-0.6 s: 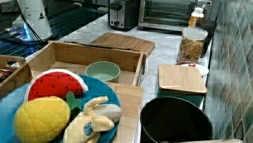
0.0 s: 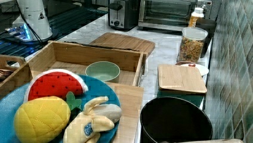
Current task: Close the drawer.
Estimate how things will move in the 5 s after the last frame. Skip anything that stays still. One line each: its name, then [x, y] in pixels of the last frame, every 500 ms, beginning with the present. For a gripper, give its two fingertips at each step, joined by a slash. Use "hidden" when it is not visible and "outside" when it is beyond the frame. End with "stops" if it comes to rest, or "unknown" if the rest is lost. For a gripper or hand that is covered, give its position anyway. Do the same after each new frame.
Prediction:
wooden drawer with black handle: [88, 66] [88, 66] [88, 66] [88, 66] [88, 66] [87, 67] [85, 68] [83, 72] [78, 79] hidden hidden
light green bowl: [103, 73] [103, 73] [103, 73] [103, 73] [103, 73] [102, 74] [101, 76] [98, 80] [94, 88] hidden hidden
robot gripper: outside outside outside [121, 39]/[122, 38] [111, 47]/[112, 46] [104, 53]/[106, 51] [102, 54]/[103, 53] [99, 57]/[101, 56] [95, 66]/[97, 65] [88, 73]/[90, 71] [81, 79]/[83, 78]

